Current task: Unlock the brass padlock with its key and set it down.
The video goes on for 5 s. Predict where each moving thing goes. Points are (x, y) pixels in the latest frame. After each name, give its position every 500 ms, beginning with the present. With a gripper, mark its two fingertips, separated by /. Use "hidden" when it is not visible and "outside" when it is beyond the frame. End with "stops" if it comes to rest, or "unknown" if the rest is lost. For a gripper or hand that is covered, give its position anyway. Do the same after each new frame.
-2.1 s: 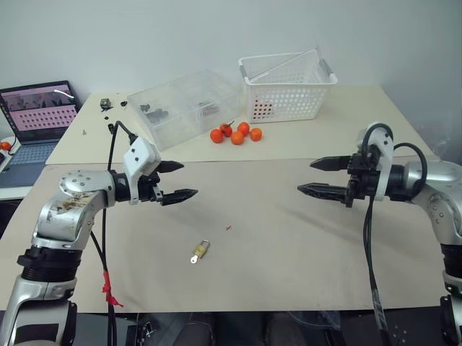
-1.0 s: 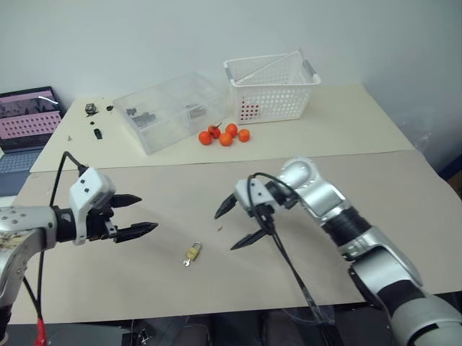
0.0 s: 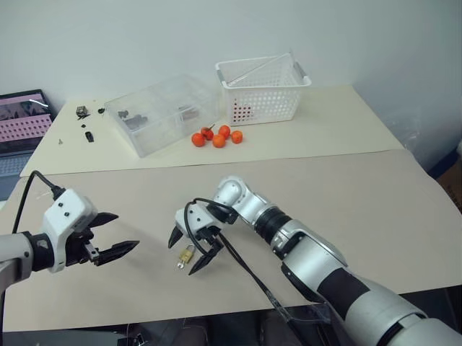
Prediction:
brass padlock: (187, 254) (184, 255) (183, 259) (183, 263) stops
small silver key: (181, 265) (178, 265) (175, 266) (172, 266) stops
left gripper: (140, 241)/(119, 216) (136, 244)/(114, 218) (140, 241)/(116, 216) (143, 238)/(120, 212) (148, 236)/(129, 209) (141, 258)/(133, 222) (139, 259)/(135, 223) (138, 261)/(136, 223) (140, 261)/(139, 224) (142, 260)/(141, 223) (143, 258)/(142, 221)
right gripper: (188, 275)/(169, 249) (195, 275)/(176, 249) (191, 266)/(181, 252) (187, 255)/(185, 253) (187, 246)/(185, 238) (186, 249)/(183, 233) (179, 255)/(180, 239) (172, 262)/(176, 245) (168, 271)/(173, 253) stops

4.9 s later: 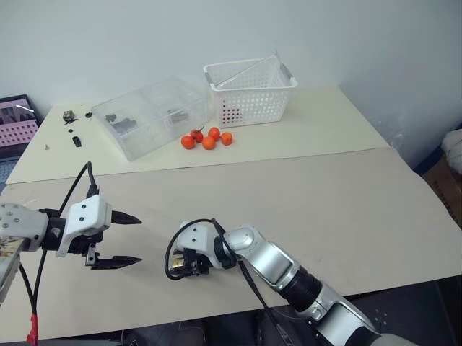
brass padlock: (181, 263) (183, 262) (184, 262) (185, 261) (206, 218) (243, 205) (245, 191) (236, 200) (232, 193) (238, 193) (241, 193)
small silver key: (170, 265) (171, 265) (172, 265) (172, 263) (195, 218) (232, 205) (235, 190) (224, 200) (219, 191) (226, 192) (228, 191)
left gripper: (143, 259)/(142, 222) (144, 254)/(144, 218) (146, 254)/(146, 218) (147, 252)/(147, 215) (161, 240)/(157, 207) (193, 228)/(183, 205) (196, 246)/(188, 228) (199, 204)/(195, 205) (209, 207)/(206, 208) (213, 200)/(210, 202) (217, 199)/(214, 201)
right gripper: (170, 272)/(173, 254) (174, 272)/(178, 252) (178, 270)/(181, 253) (179, 267)/(180, 255) (202, 223)/(203, 212) (240, 210)/(240, 197) (243, 197)/(243, 183) (232, 207)/(234, 193) (227, 200)/(232, 185) (233, 200)/(237, 186) (235, 199)/(240, 185)

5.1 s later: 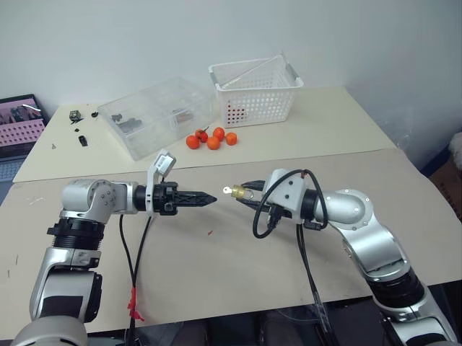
left gripper: (217, 199)/(214, 200) (223, 193)/(220, 195) (227, 194)/(224, 196) (226, 192)/(223, 194) (226, 190)/(224, 192) (227, 191)/(226, 192) (231, 195)/(230, 196) (232, 198)/(231, 199) (228, 205)/(225, 206) (229, 202)/(226, 205) (241, 196)/(237, 198)

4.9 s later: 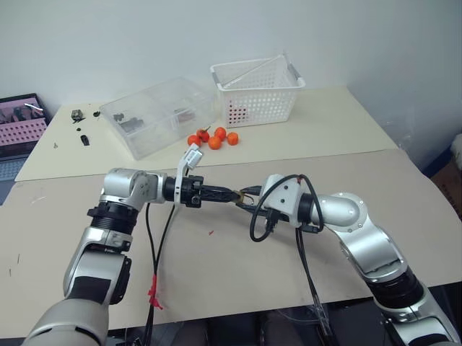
brass padlock: (241, 197) (240, 199) (240, 200) (240, 200) (239, 200) (239, 200) (239, 200) (238, 200) (237, 200) (236, 200) (230, 204)
small silver key: (227, 194) (227, 195) (227, 196) (227, 197) (226, 196) (226, 196) (226, 196) (225, 196) (225, 195) (224, 193) (219, 197)
right gripper: (235, 204)/(240, 190) (233, 205)/(238, 192) (234, 206)/(239, 193) (232, 213)/(240, 187) (250, 200)/(253, 195) (248, 199)/(249, 197) (243, 198)/(244, 196) (240, 198)/(242, 197) (240, 203)/(242, 201) (243, 213)/(245, 210) (254, 218)/(257, 200)

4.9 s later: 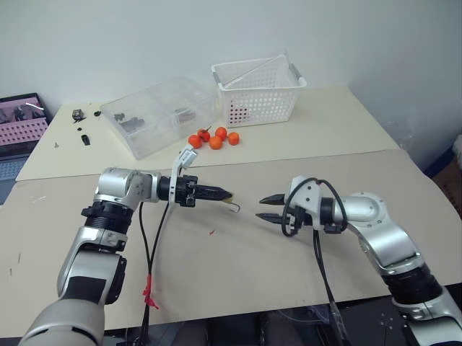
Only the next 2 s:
brass padlock: (230, 200) (232, 218) (246, 230) stops
small silver key: (218, 194) (221, 211) (235, 226) stops
left gripper: (233, 195)/(231, 197) (236, 212)/(234, 215) (249, 224)/(245, 228) (226, 218)/(218, 214) (204, 211)/(191, 200)
right gripper: (255, 215)/(258, 202) (250, 229)/(253, 192) (245, 226)/(249, 190) (244, 231)/(248, 195) (243, 236)/(247, 201)

